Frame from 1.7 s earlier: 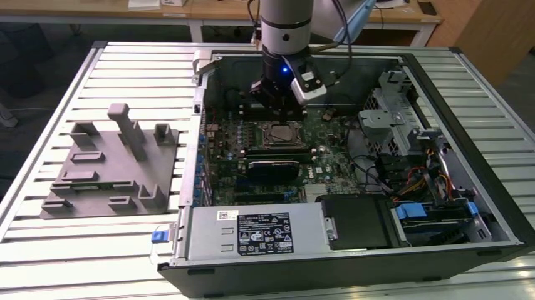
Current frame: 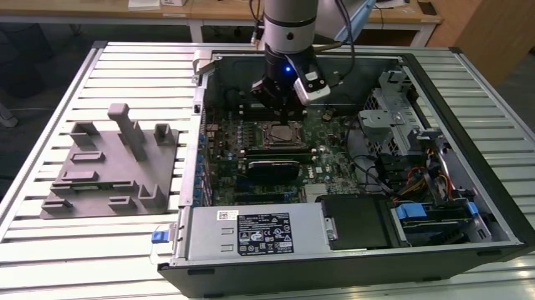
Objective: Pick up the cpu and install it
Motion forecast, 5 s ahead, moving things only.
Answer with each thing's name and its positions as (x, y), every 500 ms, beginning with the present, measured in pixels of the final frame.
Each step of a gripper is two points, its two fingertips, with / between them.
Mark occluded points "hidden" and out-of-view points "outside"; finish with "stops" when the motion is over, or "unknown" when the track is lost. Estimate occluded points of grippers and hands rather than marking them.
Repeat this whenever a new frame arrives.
gripper: (284, 125)/(283, 125) (283, 129)/(283, 129) (283, 134)/(282, 134) (283, 138)/(283, 138) (283, 139)/(283, 139) (283, 139)/(283, 139) (283, 141)/(282, 141) (281, 142)/(280, 142) (276, 143)/(275, 143) (273, 146)/(273, 146) (271, 148)/(271, 148)

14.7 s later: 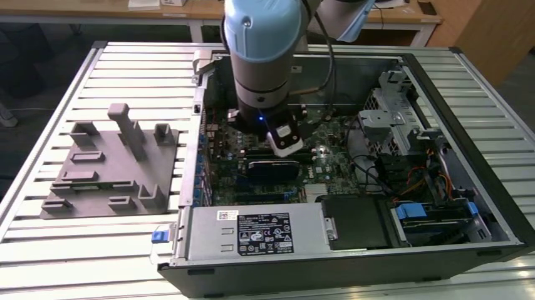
gripper: (263, 142)/(263, 142) (263, 136)/(263, 136) (264, 136)/(263, 136) (268, 139)/(267, 139) (273, 140)/(273, 140) (276, 139)/(276, 139) (279, 138)/(279, 138) (281, 135)/(281, 135) (283, 131)/(283, 131) (286, 129)/(286, 129) (287, 128)/(287, 128)

